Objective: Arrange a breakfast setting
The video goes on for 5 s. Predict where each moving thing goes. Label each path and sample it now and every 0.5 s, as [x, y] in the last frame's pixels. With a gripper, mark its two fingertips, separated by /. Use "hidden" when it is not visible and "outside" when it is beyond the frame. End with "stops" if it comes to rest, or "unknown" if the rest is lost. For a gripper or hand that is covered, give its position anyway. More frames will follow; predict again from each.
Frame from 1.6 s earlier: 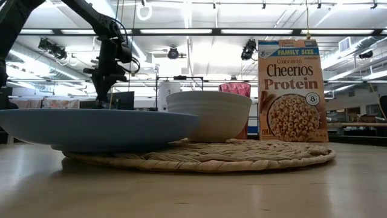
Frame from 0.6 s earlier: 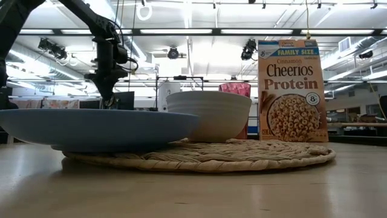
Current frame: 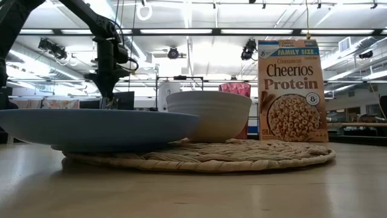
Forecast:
metal spoon: [110, 117] [110, 117] [110, 117] [110, 117] [110, 117] [110, 117] [109, 104] [107, 91] [106, 78] [142, 35] [172, 2]
robot's left gripper: [104, 97]/[109, 97] [109, 79]/[116, 79] [121, 83]/[128, 84] [115, 91]/[122, 93] [110, 89]/[121, 93] [108, 100]/[117, 103] [107, 101]/[109, 101] [105, 99]/[106, 99] [107, 82]/[108, 83] [136, 38]/[137, 37] outside

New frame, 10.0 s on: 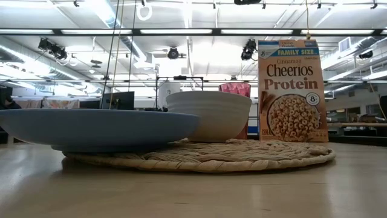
metal spoon: hidden hidden hidden [261, 39] [281, 56] [288, 80] [272, 98] [263, 109] [273, 114] [274, 125] [275, 132]
blue plate: [97, 128] [97, 128] [97, 128] [97, 128] [97, 128] [97, 128] [97, 128] [97, 128] [102, 129] [112, 129] [114, 130]
cream ribbed bowl: [209, 116] [209, 116] [209, 116] [209, 116] [209, 116] [209, 116] [209, 116] [209, 116] [214, 116] [217, 116] [218, 116]
round woven placemat: [199, 155] [199, 155] [199, 155] [199, 155] [199, 155] [199, 155] [199, 155] [199, 155] [205, 155] [211, 155] [212, 154]
robot's right gripper: outside outside outside outside [309, 21]/[310, 22] [309, 42]/[310, 42] [288, 66]/[289, 67] [277, 80]/[278, 80] [297, 88]/[299, 88] [293, 121]/[295, 121] [296, 135]/[297, 135]

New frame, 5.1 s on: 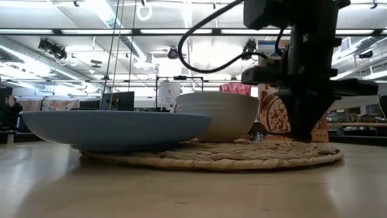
metal spoon: [276, 134] [278, 137] [280, 139] [280, 139] [280, 139] [281, 139] stops
robot's right gripper: [299, 140]/[301, 141] [296, 114]/[310, 116] [272, 123]/[286, 125] [259, 127]/[269, 129] [256, 121]/[265, 125] [258, 132]/[267, 135] [259, 105]/[268, 109] outside outside outside outside

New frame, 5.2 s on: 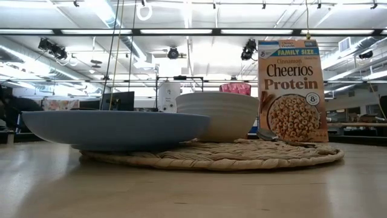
slice of bread: hidden hidden hidden [137, 33] [121, 76] hidden hidden hidden hidden hidden hidden
robot's left gripper: outside outside outside outside outside outside outside [166, 9]/outside [177, 78]/[177, 75] [180, 114]/[179, 115] [182, 127]/[181, 129]
robot's right gripper: outside outside outside outside [124, 75]/[124, 73] [135, 105]/[131, 95] [176, 23]/[167, 24] outside outside outside outside

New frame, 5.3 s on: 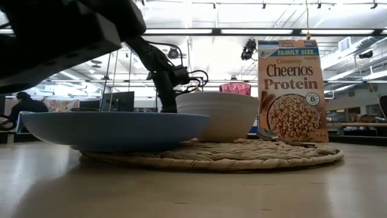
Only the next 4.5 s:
red apple: hidden hidden hidden [175, 81] [177, 79] [155, 110] [154, 116] [164, 116] [178, 123] hidden
robot's left gripper: [181, 129]/[181, 130] [180, 130]/[180, 130] [181, 102]/[181, 102] [159, 71]/[159, 70] [159, 67]/[159, 67] [139, 95]/[139, 94] [138, 103]/[138, 102] [143, 101]/[143, 99] [149, 95]/[149, 92] [180, 83]/[184, 78]

